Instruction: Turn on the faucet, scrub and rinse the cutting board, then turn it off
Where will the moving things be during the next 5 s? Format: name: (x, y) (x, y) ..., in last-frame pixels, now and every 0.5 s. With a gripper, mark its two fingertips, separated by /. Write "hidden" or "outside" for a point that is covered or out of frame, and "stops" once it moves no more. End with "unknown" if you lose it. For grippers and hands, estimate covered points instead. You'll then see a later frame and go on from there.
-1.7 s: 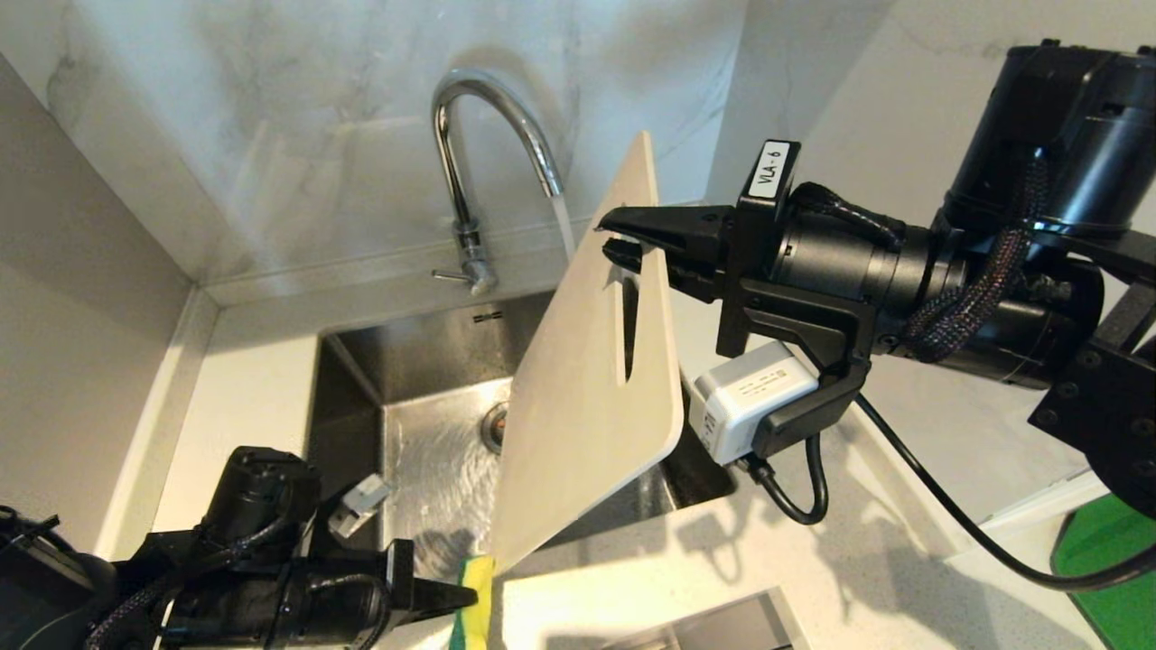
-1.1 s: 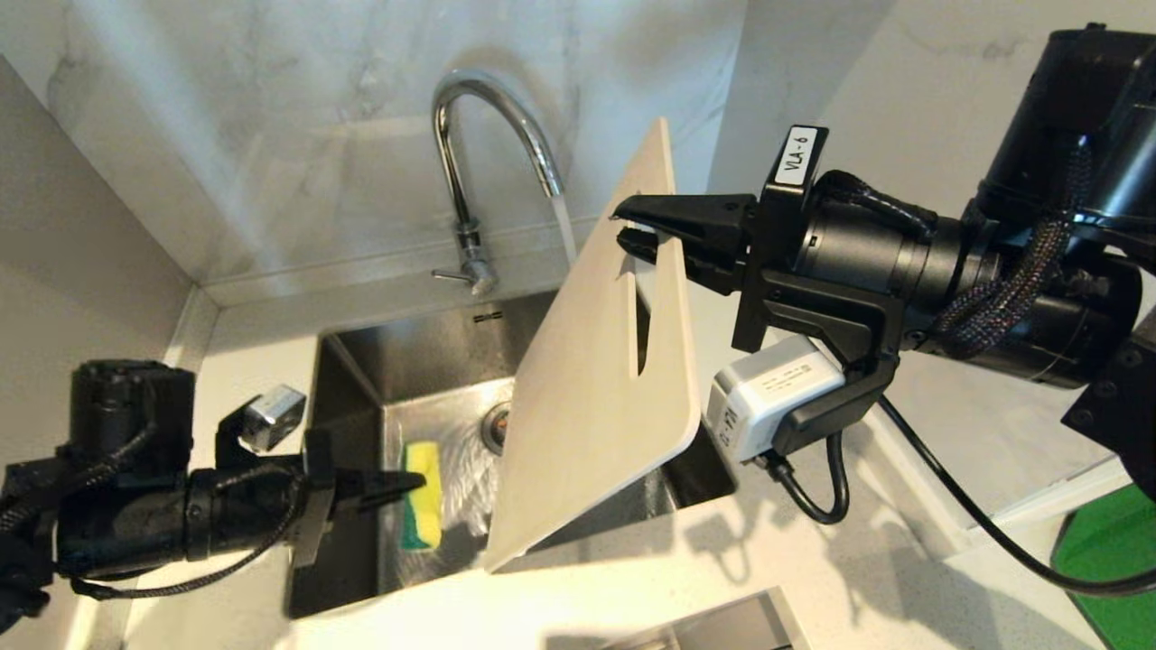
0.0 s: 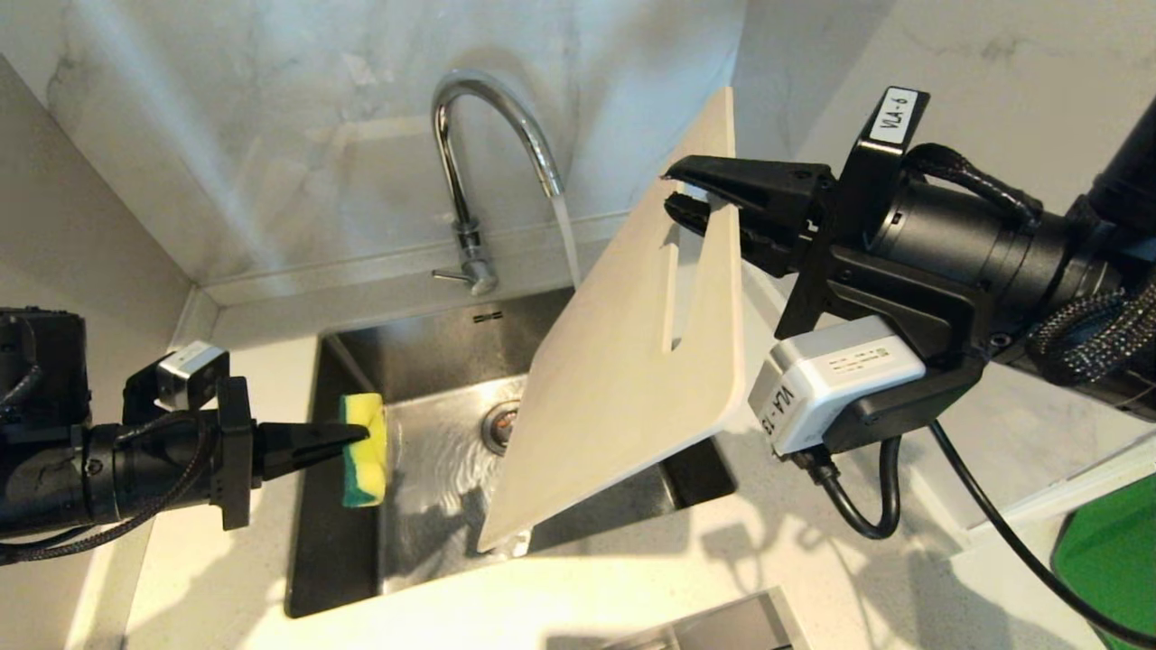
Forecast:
beige cutting board: (623, 350) (639, 361) (655, 371) (681, 363) (715, 342) (769, 337) (795, 324) (821, 314) (829, 315) (817, 319) (809, 325)
robot's right gripper: (674, 199)/(675, 180) (688, 196)/(690, 176) (709, 204)/(713, 184) (735, 215)/(740, 193) (787, 191)/(794, 169) (846, 214)/(854, 194) (880, 212)/(888, 193) (927, 194)/(936, 176) (941, 217)/(950, 199) (920, 226)/(928, 209) (922, 244)/(929, 228)

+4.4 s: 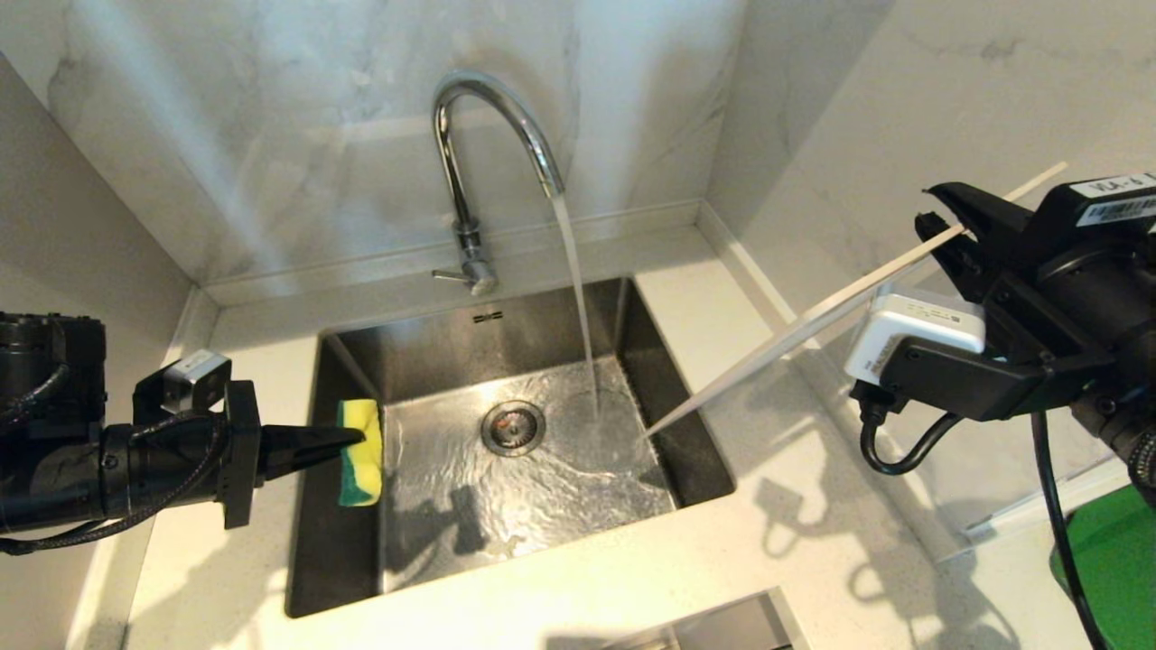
beige cutting board: (818, 318) (811, 324) (805, 338) (796, 359) (786, 389) (778, 418) (764, 447) (750, 476) (745, 493) (743, 512) (743, 526)
robot's right gripper: (922, 224)/(930, 208) (922, 238)/(929, 222) (923, 280)/(930, 265) (904, 350)/(908, 339) (886, 432)/(888, 427) (860, 495)/(861, 490) (851, 565)/(851, 558) (829, 631)/(829, 621) outside outside outside

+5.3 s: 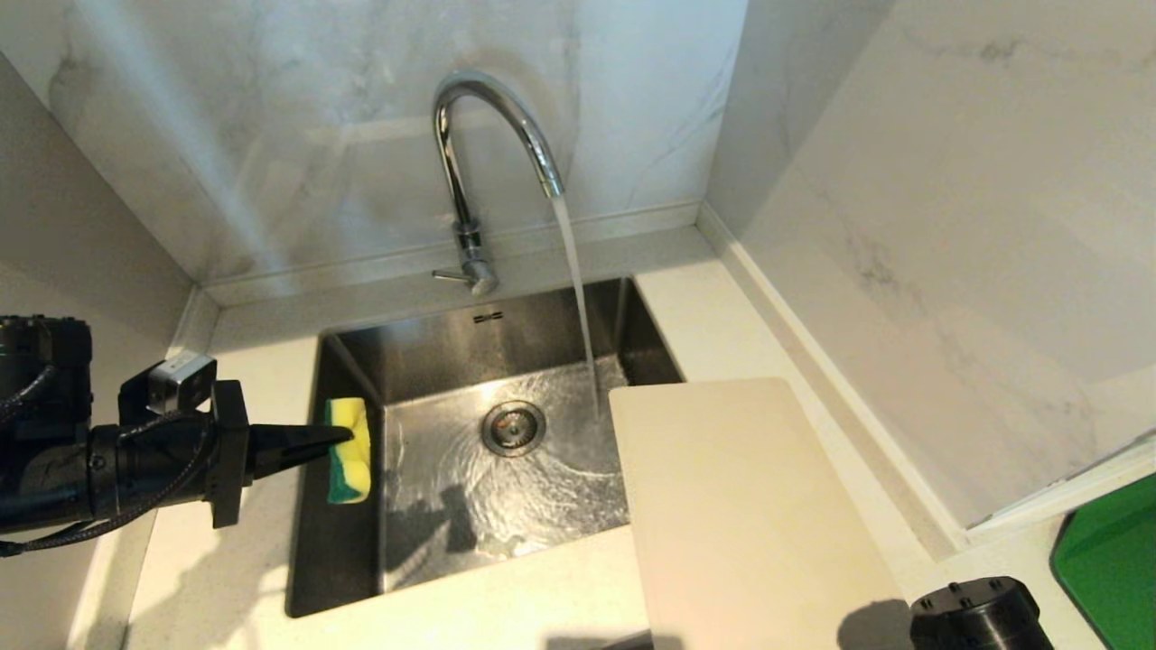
yellow and green sponge: (347, 450) (349, 438) (349, 432) (349, 429) (349, 426) (346, 423) (342, 420) (337, 416) (331, 420) stops
robot's left gripper: (342, 444)/(342, 443) (342, 433)/(343, 431) (343, 426)/(343, 425) (343, 423)/(343, 422) (342, 419)/(343, 418) (341, 418)/(342, 417) (338, 413)/(338, 412) (332, 411)/(333, 410) (325, 411)/(325, 410) stops
robot's right gripper: outside outside outside outside outside outside outside outside/(779, 648) outside/(791, 594) (797, 588)/(797, 585) (796, 524)/(796, 522)

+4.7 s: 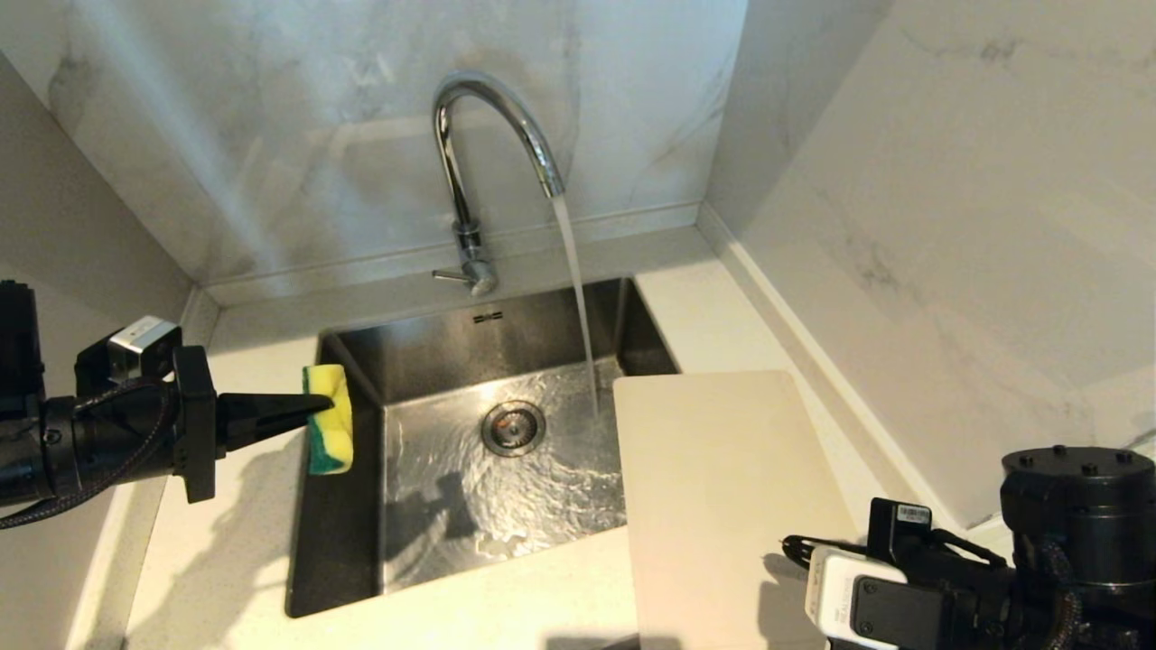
robot's right gripper: (793, 554)/(793, 552) (805, 489)/(805, 488) (872, 395)/(873, 394) (954, 329)/(956, 329) (1087, 292)/(1089, 292) outside outside outside outside outside outside

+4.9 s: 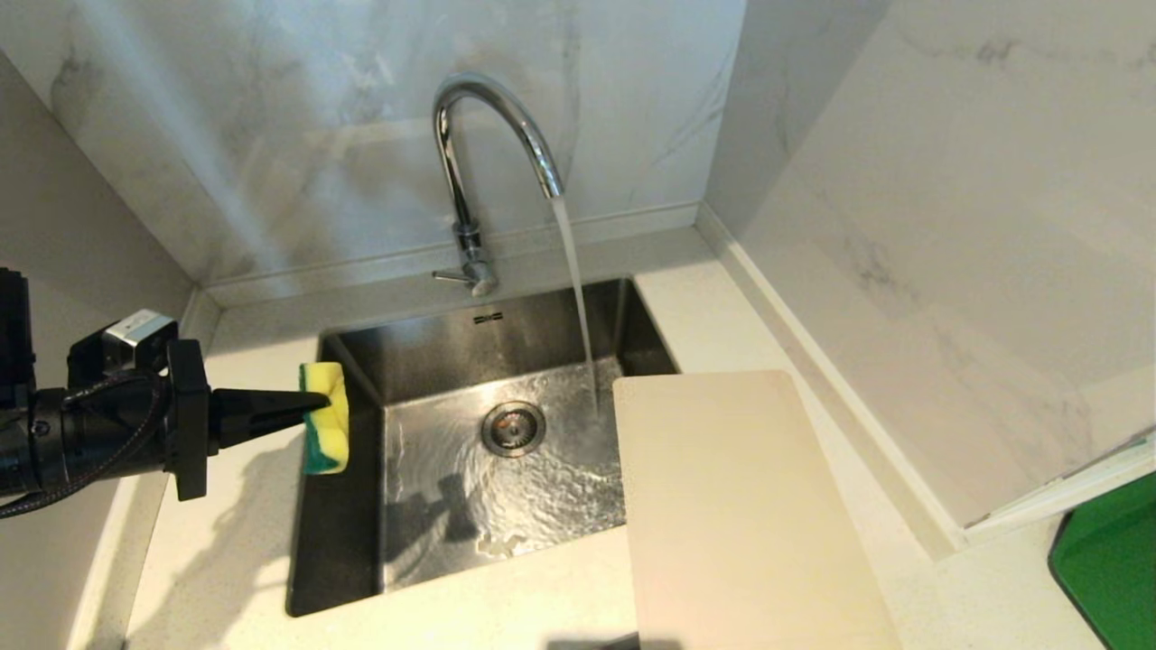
yellow and green sponge: (323, 417) (318, 407) (251, 489) (242, 534) stops
robot's left gripper: (319, 411)/(319, 410) (314, 398)/(314, 397) (257, 480)/(258, 479) (244, 524)/(245, 523) (242, 529)/(244, 529) (226, 543)/(259, 529) (198, 517)/(263, 487) (264, 421)/(290, 402) (364, 286)/(365, 285) (430, 251)/(431, 249) (459, 244)/(460, 243)

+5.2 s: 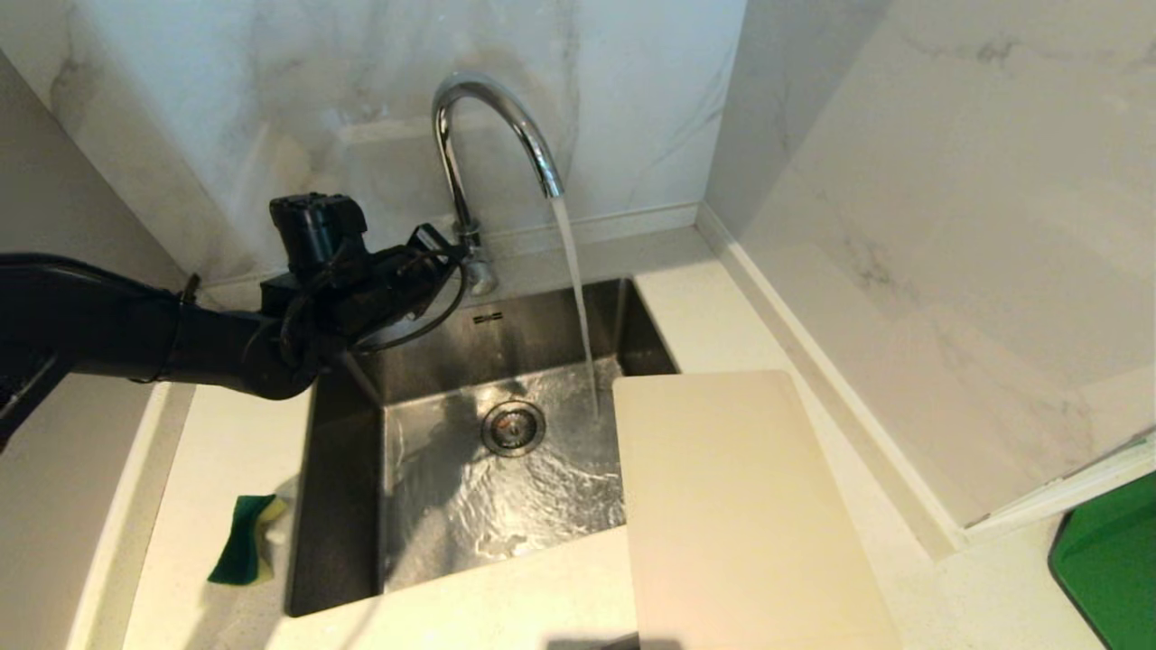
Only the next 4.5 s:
robot's left gripper: (462, 253)/(463, 252) (463, 271)/(464, 270) (461, 270)/(461, 269) (445, 264)/(446, 263) (432, 262)/(432, 261) (452, 268)/(453, 267) (445, 241)/(445, 240) (340, 188)/(341, 187) (216, 150)/(218, 149) (57, 64)/(59, 63)

